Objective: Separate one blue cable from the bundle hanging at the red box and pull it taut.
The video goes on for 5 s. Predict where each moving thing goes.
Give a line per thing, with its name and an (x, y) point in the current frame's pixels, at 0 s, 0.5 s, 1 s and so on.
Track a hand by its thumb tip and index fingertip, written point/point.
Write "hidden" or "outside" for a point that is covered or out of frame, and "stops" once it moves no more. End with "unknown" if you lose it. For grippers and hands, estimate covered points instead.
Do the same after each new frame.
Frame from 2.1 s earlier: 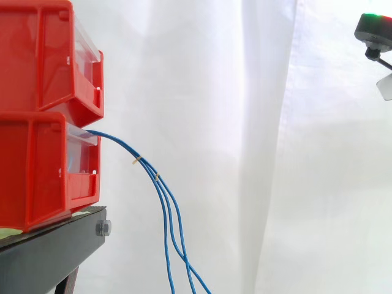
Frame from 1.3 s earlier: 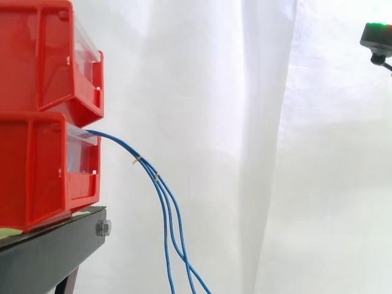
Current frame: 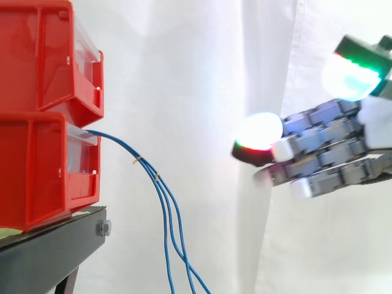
blue cable: (167, 197) (167, 197) (167, 197) (169, 197) (181, 199) (194, 200) (218, 187) (237, 173) (236, 156) (238, 154) (238, 146)
blue cable with yellow ties: (170, 192) (170, 192) (170, 192) (171, 192) (180, 188) (189, 184) (215, 179) (236, 171) (238, 158) (241, 159) (239, 150)
blue cable: (159, 191) (159, 191) (159, 191) (159, 191) (159, 188) (159, 186) (183, 171) (209, 159) (233, 157) (237, 161) (255, 162)
five-fingered robot hand: (342, 83)/(255, 133) (293, 113)/(213, 169) (245, 144)/(171, 204) (206, 169)/(138, 232) (205, 169)/(143, 228) (205, 170)/(147, 224) (213, 157)/(172, 198) (221, 143)/(192, 172) (221, 126)/(194, 153) (224, 120)/(196, 140) (220, 115)/(198, 138)

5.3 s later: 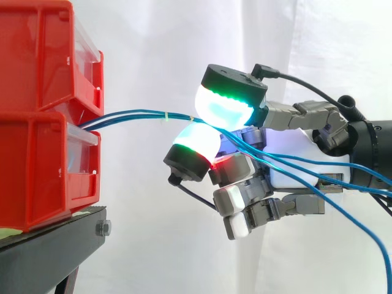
blue cable: (239, 141) (239, 145) (241, 139) (241, 139) (245, 143) (249, 147) (251, 149) (248, 147) (249, 153) (246, 157) (237, 158)
blue cable with yellow ties: (238, 145) (246, 153) (249, 153) (237, 149) (208, 162) (178, 176) (173, 179) stops
blue cable: (266, 163) (239, 152) (253, 159) (253, 160) (230, 165) (206, 170) (195, 174) (188, 175) (183, 175) (178, 176) (177, 177)
five-fingered robot hand: (218, 113)/(200, 137) (224, 111)/(200, 134) (233, 114)/(201, 135) (222, 104)/(201, 135) (231, 114)/(204, 135) (240, 124)/(206, 135) (226, 108)/(206, 136) (213, 103)/(206, 137) (221, 114)/(203, 137) (216, 103)/(197, 139) (208, 114)/(191, 142)

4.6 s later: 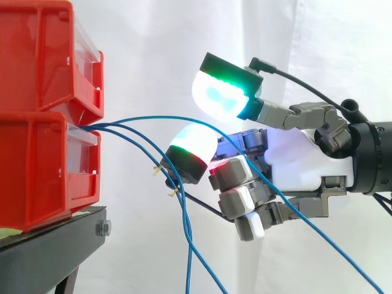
blue cable: (246, 157) (236, 158) (233, 159) (238, 160) (239, 157) (236, 147) (233, 140) (234, 141) (231, 157) (227, 177) (225, 184)
blue cable: (178, 176) (177, 177) (176, 177) (176, 177) (175, 177) (173, 178) (172, 178) stops
five-fingered robot hand: (214, 100)/(196, 140) (208, 115)/(191, 143) (209, 119)/(191, 145) (210, 118)/(193, 144) (210, 117)/(194, 143) (211, 116)/(195, 143) (211, 118)/(194, 144) (210, 120)/(194, 147) (217, 138)/(200, 164) (226, 161)/(206, 185) (229, 169)/(209, 192)

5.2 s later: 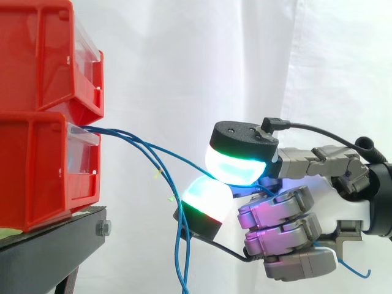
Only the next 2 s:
blue cable: (225, 184) (244, 186) (261, 177) stops
blue cable: (170, 179) (179, 179) (186, 178) stops
five-fingered robot hand: (229, 168)/(209, 192) (259, 176)/(242, 202) (293, 175)/(276, 199) stops

